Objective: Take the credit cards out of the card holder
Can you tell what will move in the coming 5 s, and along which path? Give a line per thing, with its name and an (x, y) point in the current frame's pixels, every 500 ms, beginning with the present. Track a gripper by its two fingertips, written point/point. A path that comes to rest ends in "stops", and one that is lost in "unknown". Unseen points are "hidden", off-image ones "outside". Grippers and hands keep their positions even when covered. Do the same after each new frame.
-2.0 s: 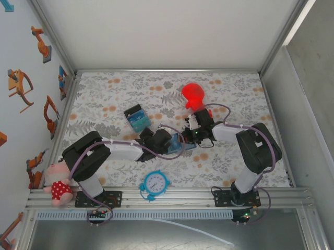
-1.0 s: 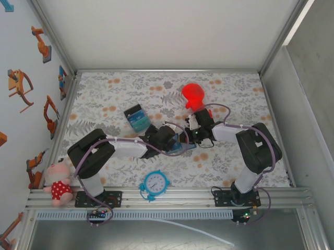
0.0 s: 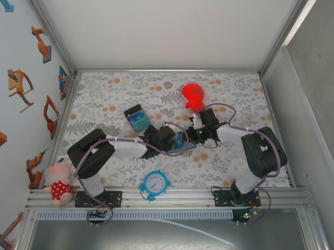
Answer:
blue VIP credit card: (179, 141) (179, 141) (182, 139) (187, 132) (182, 131) (175, 132) (169, 133) (166, 136) (164, 140) (162, 138) (157, 129)
robot's left gripper: (155, 128)/(169, 139) (155, 128)/(169, 139) (155, 128)/(169, 139) (151, 123)/(166, 133) (134, 115)/(152, 123) (118, 119)/(137, 125) (126, 122)/(142, 131) (142, 119)/(153, 134) (156, 127)/(158, 138) (160, 140)/(160, 140) (152, 133)/(152, 133)
robot's right gripper: (181, 139)/(183, 139) (179, 138)/(180, 139) (184, 137)/(184, 137) (189, 132)/(189, 132) (184, 131)/(184, 131) (175, 131)/(175, 131) (170, 134)/(170, 134) (169, 135)/(169, 135) (165, 140)/(165, 140) (166, 141)/(168, 138) (176, 128)/(182, 123)

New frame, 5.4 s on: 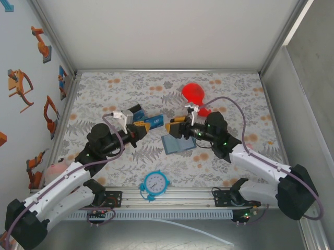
blue VIP credit card: (153, 122) (157, 121) (160, 121) (165, 128) (166, 133) (165, 134) (156, 128) (148, 122) (143, 118) (139, 115) (138, 114)
robot's left gripper: (149, 125)/(149, 125) (153, 122)/(153, 122) (152, 121)/(156, 127) (143, 113)/(153, 130) (157, 122)/(162, 134) (163, 132)/(163, 132) (157, 128)/(157, 128) (140, 116)/(140, 116) (138, 113)/(138, 113) stops
robot's right gripper: (166, 125)/(171, 121) (162, 124)/(164, 121) (165, 123)/(165, 123) (171, 131)/(171, 131) (169, 136)/(169, 136) (169, 136)/(169, 136) (170, 136)/(174, 130) (173, 131)/(181, 125) (178, 129)/(187, 124) (181, 127)/(192, 122) (182, 125)/(193, 122)

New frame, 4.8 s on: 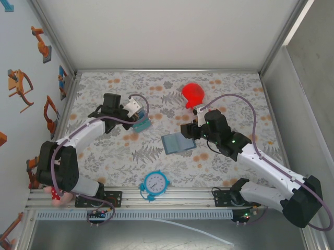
robot's left gripper: (137, 117)/(137, 117) (137, 114)/(137, 114) (138, 114)/(138, 114) (137, 113)/(138, 116) (130, 103)/(141, 117) (117, 112)/(134, 121) (104, 118)/(122, 116) (98, 124)/(115, 117) (96, 129)/(113, 121) (97, 132)/(114, 124) (97, 133)/(114, 125)
robot's right gripper: (182, 125)/(193, 122) (182, 126)/(193, 122) (181, 125)/(192, 122) (180, 126)/(191, 122) (180, 128)/(189, 125) (174, 139)/(182, 136) (170, 144)/(176, 142) (167, 147)/(174, 144) stops

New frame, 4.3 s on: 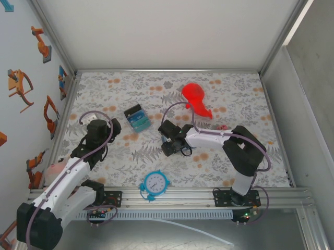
robot's left gripper: (96, 131)/(113, 122) (97, 133)/(114, 124) (97, 133)/(114, 125) (96, 133)/(113, 125) (96, 133)/(113, 124) (97, 131)/(114, 123) (104, 129)/(121, 122) (114, 124)/(132, 119) (121, 120)/(139, 117) (133, 120)/(152, 120) (153, 127)/(170, 132)
robot's right gripper: (167, 150)/(175, 146) (168, 149)/(175, 145) (169, 148)/(174, 145) (169, 146)/(176, 142) (170, 148)/(177, 144) (172, 145)/(176, 143) (172, 148)/(173, 147) (174, 147)/(179, 144) (181, 142)/(185, 140) (189, 141)/(194, 140) (196, 136)/(200, 136)

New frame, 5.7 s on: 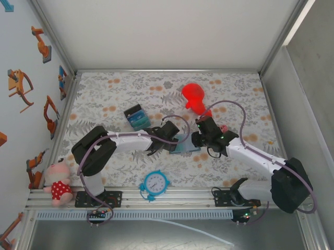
blue card holder: (184, 143) (181, 144) (179, 144) stops
robot's left gripper: (157, 135)/(172, 142) (151, 138)/(167, 145) (149, 136)/(166, 142) (148, 139)/(164, 145) (148, 139)/(164, 145) (147, 138)/(164, 145) (146, 138)/(163, 145) (146, 138)/(163, 145) (146, 138)/(163, 145) (147, 136)/(164, 144) (149, 135)/(165, 142)
robot's right gripper: (194, 137)/(197, 137) (187, 139)/(189, 139) (178, 142)/(180, 142) (176, 144)/(178, 145) (174, 144)/(176, 144) (174, 144)/(176, 145) (173, 145)/(174, 145) (174, 145)/(174, 145) (177, 143)/(177, 143) stops

